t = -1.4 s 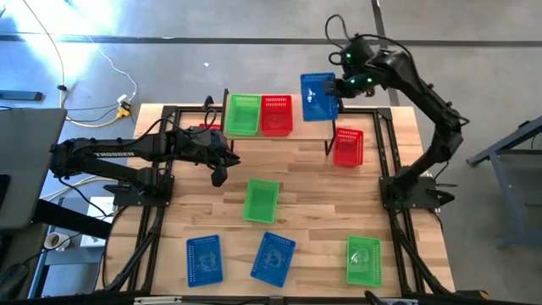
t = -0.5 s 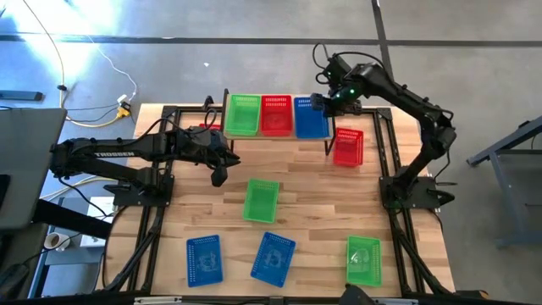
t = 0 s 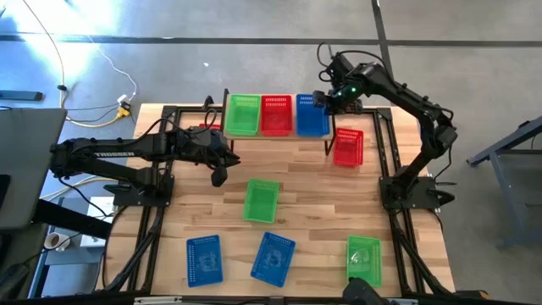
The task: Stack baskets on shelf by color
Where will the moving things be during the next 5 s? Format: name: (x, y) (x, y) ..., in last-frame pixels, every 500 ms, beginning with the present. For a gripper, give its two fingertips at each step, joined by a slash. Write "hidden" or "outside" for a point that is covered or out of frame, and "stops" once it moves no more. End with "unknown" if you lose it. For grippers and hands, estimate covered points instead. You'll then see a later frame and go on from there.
robot's left gripper: (240, 159)/(240, 162) (240, 159)/(240, 162) (240, 159)/(240, 162) (240, 159)/(240, 162) (240, 159)/(240, 162) (237, 151)/(240, 156) (243, 166)/(246, 169) (245, 178)/(250, 181) (244, 187)/(249, 191) (244, 192)/(249, 195) (244, 195)/(248, 197)
robot's right gripper: (325, 115)/(325, 115) (324, 113)/(324, 113) (322, 112)/(326, 113) (326, 111)/(330, 111) (328, 109)/(331, 109) (322, 124)/(325, 122) (320, 128)/(323, 126) stops

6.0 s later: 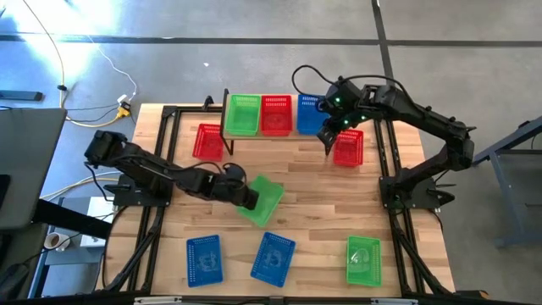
green plastic basket: (261, 200) (254, 168) (248, 136) (241, 104) (237, 95) (236, 91) (236, 99) (241, 105) (240, 107) (240, 109) (240, 112)
robot's left gripper: (252, 189)/(252, 190) (249, 168)/(250, 168) (240, 133)/(240, 133) (227, 97)/(227, 97) (225, 90)/(225, 90) (223, 87)/(223, 87) (223, 96)/(224, 95) (229, 100)/(229, 100) stops

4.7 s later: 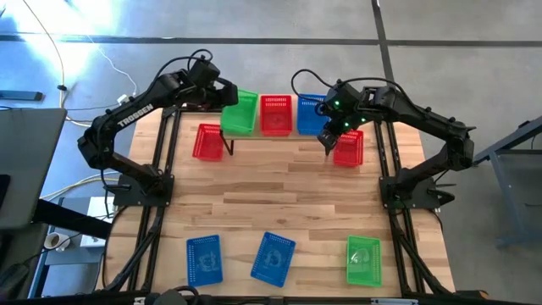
robot's left gripper: (225, 103)/(228, 103) (224, 101)/(228, 101) (223, 99)/(226, 100) (227, 104)/(230, 106) (237, 119)/(239, 123) (242, 135)/(243, 139) stops
robot's right gripper: (322, 133)/(324, 129) (322, 133)/(324, 130) (322, 135)/(324, 132) (318, 150)/(321, 147) (317, 171)/(320, 169) (298, 196)/(301, 193) (292, 217)/(296, 214) (294, 238)/(298, 236) (296, 254)/(300, 253) (291, 255)/(295, 255) (288, 257)/(292, 257)

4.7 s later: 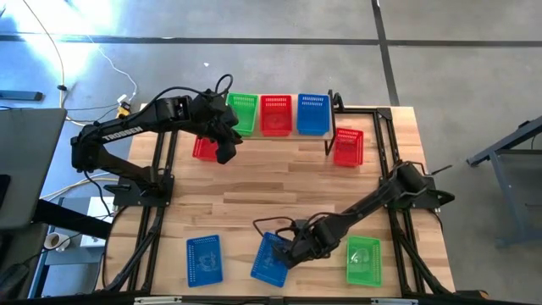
blue plastic basket: (274, 258) (274, 258) (274, 259) (275, 260) (280, 258) (287, 219) (294, 181) (303, 142) (312, 108) (317, 94) (316, 101)
robot's right gripper: (290, 257)/(294, 256) (289, 258)/(293, 258) (288, 258)/(292, 258) (286, 258)/(290, 258) (290, 254)/(291, 254) (295, 231)/(295, 231) (305, 178)/(305, 178) (317, 132)/(317, 132) (325, 101)/(325, 101) (331, 88)/(331, 88) (326, 100)/(326, 100)

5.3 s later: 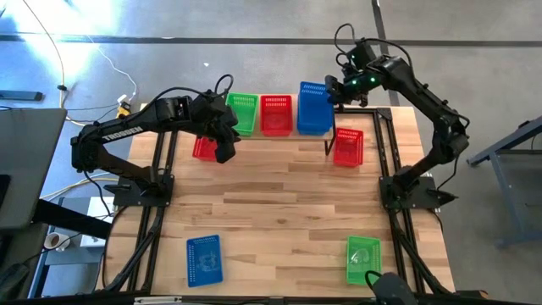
robot's left gripper: (239, 136)/(240, 140) (239, 136)/(240, 140) (239, 136)/(240, 140) (239, 136)/(240, 140) (237, 130)/(238, 134) (234, 132)/(235, 136) (226, 127)/(228, 130) (204, 127)/(211, 130) (191, 133)/(199, 135) (189, 136)/(197, 136) (193, 140)/(200, 140)
robot's right gripper: (327, 102)/(327, 102) (331, 103)/(331, 103) (330, 104)/(330, 104) (329, 103)/(332, 104) (332, 100)/(335, 100) (330, 119)/(333, 116) (341, 123)/(345, 120) (341, 124)/(345, 122) (339, 125)/(343, 123) (335, 124)/(338, 121) (334, 125)/(337, 123)

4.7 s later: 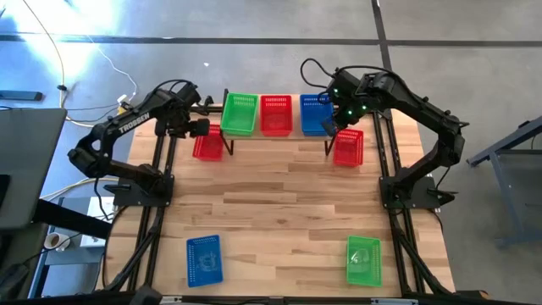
red plastic basket: (209, 141) (209, 141) (209, 141) (209, 141) (207, 139) (203, 125) (196, 101) (193, 82) (200, 79) (213, 77) (227, 82)
robot's left gripper: (186, 138)/(194, 138) (191, 142)/(198, 142) (192, 143)/(199, 142) (195, 143)/(199, 143) (195, 142)/(195, 142) (191, 129)/(191, 129) (183, 103)/(183, 103) (178, 86)/(178, 86) (183, 79)/(183, 79) (198, 77)/(198, 77) (213, 80)/(213, 80)
robot's right gripper: (334, 125)/(338, 123) (334, 126)/(337, 123) (333, 126)/(337, 124) (332, 126)/(336, 124) (332, 126)/(336, 124) (330, 125)/(333, 122) (329, 124)/(332, 122) (316, 124)/(319, 122) (289, 123)/(291, 119) (276, 106)/(281, 99) (265, 93)/(271, 84)

